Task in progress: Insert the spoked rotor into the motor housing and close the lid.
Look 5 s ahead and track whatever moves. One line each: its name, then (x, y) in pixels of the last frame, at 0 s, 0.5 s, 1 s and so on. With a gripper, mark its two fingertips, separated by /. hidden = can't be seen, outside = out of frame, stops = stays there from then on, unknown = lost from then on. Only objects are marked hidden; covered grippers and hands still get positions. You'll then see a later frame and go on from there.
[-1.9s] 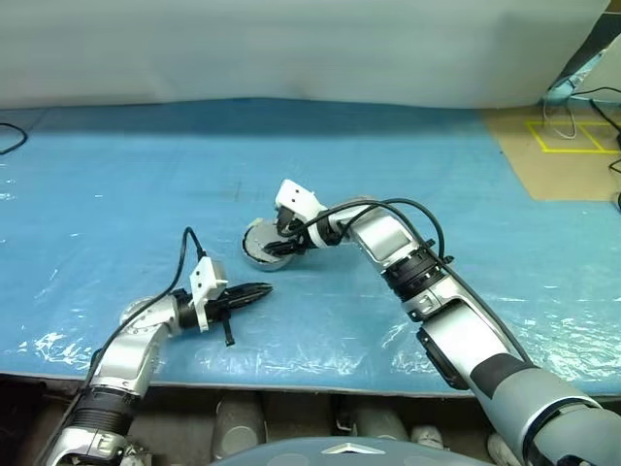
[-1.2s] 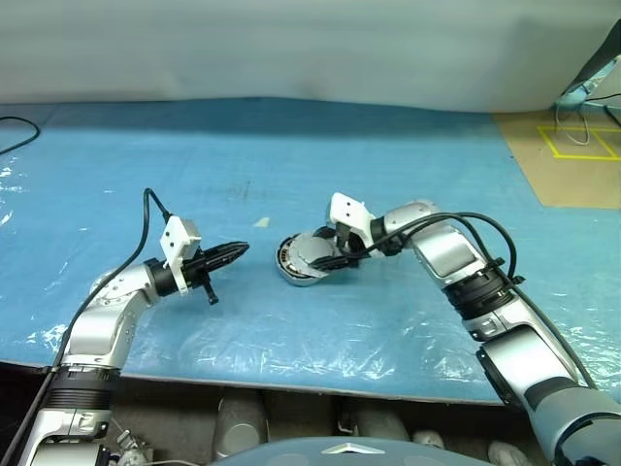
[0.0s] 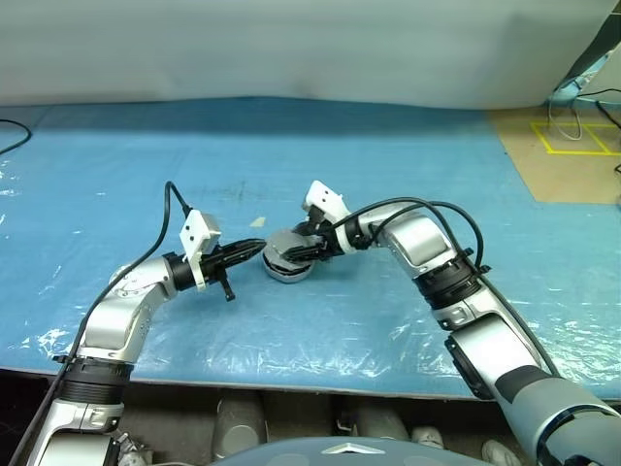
round silver lid: (287, 248) (281, 250) (282, 249) (289, 251) (296, 253) (297, 254) (296, 254) (296, 255) (304, 256) (317, 259) (325, 261)
round silver motor housing: (288, 259) (282, 257) (283, 256) (289, 258) (296, 259) (298, 260) (297, 260) (297, 261) (304, 263) (315, 266) (321, 269)
left gripper: (267, 241)/(265, 244) (266, 240)/(264, 243) (266, 243)/(264, 246) (273, 244)/(271, 247) (280, 245)/(279, 248) (283, 245)/(281, 248) (282, 243)/(280, 246) (282, 244)/(280, 247) (283, 245)/(281, 248) (278, 245)/(276, 248) (276, 247)/(274, 249)
right gripper: (281, 255)/(293, 229) (272, 258)/(284, 231) (271, 258)/(284, 231) (280, 261)/(290, 233) (289, 264)/(296, 235) (291, 264)/(299, 236) (289, 263)/(299, 235) (289, 265)/(298, 236) (295, 264)/(307, 228) (305, 259)/(318, 225) (317, 267)/(330, 232)

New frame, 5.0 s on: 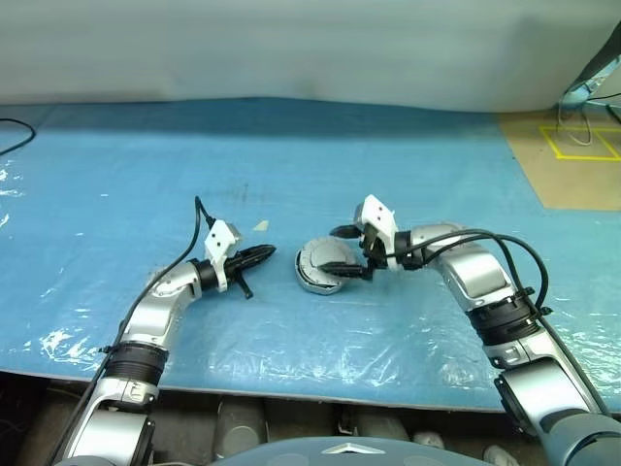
round silver lid: (325, 261) (323, 260) (315, 255) (305, 252) (299, 251) (292, 247) (286, 245) (285, 246) (296, 249) (302, 252) (309, 255)
round silver motor housing: (321, 269) (320, 268) (312, 263) (305, 261) (300, 259) (293, 254) (287, 250) (286, 251) (297, 255) (303, 258) (309, 261)
left gripper: (276, 247)/(274, 249) (282, 259)/(281, 262) (285, 265)/(283, 268) (284, 265)/(282, 268) (282, 264)/(280, 267) (278, 263)/(276, 265) (279, 262)/(277, 265) (277, 256)/(275, 259) (267, 234)/(265, 237) (280, 239)/(278, 242) (294, 245)/(292, 248)
right gripper: (317, 267)/(330, 232) (315, 268)/(324, 237) (307, 261)/(315, 234) (296, 258)/(306, 232) (289, 257)/(299, 230) (281, 252)/(292, 227) (275, 251)/(286, 226) (273, 253)/(285, 227) (285, 258)/(295, 230) (290, 264)/(300, 233) (294, 270)/(305, 236)

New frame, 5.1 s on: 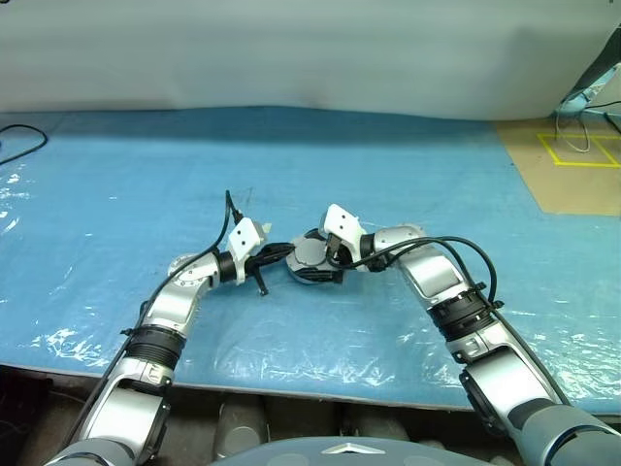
round silver lid: (310, 255) (317, 255) (318, 254) (318, 254) (313, 251) (307, 247) (303, 243) (308, 195) (300, 189) (305, 183) (293, 194)
round silver motor housing: (310, 261) (317, 262) (318, 262) (318, 262) (313, 259) (307, 255) (303, 250) (308, 201) (300, 197) (305, 191) (293, 202)
left gripper: (295, 246)/(293, 249) (300, 250)/(298, 253) (301, 251)/(299, 254) (301, 254)/(299, 257) (302, 252)/(300, 255) (303, 250)/(301, 253) (295, 247)/(293, 249) (274, 216)/(263, 214) (280, 202)/(275, 210) (288, 191)/(285, 204) (284, 203)/(280, 216)
right gripper: (295, 272)/(305, 235) (298, 264)/(310, 232) (320, 231)/(338, 220) (349, 255)/(353, 258) (338, 250)/(342, 256) (327, 244)/(332, 254) (319, 237)/(324, 249) (328, 193)/(330, 208) (321, 187)/(324, 202) (326, 181)/(328, 196) (314, 189)/(317, 205)

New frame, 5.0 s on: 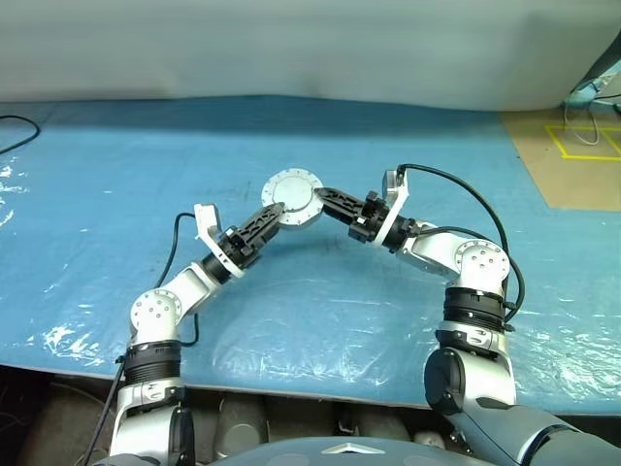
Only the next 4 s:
round silver lid: (293, 194) (293, 199) (292, 204) (292, 209) (283, 207) (253, 197) (244, 199) (240, 199) (230, 201)
round silver motor housing: (293, 202) (293, 205) (292, 209) (292, 214) (283, 214) (253, 205) (244, 206) (242, 206) (232, 208)
left gripper: (284, 203)/(280, 216) (302, 192)/(294, 212) (292, 188)/(287, 210) (292, 194)/(287, 215) (283, 192)/(278, 212) (252, 181)/(249, 201) (247, 181)/(244, 198) (204, 197)/(144, 199) (265, 221)/(192, 220)
right gripper: (314, 189)/(317, 205) (314, 193)/(317, 207) (312, 197)/(315, 210) (309, 198)/(313, 213) (315, 187)/(322, 205) (318, 183)/(325, 198) (311, 188)/(320, 202) (317, 184)/(323, 191) (399, 223)/(456, 223)

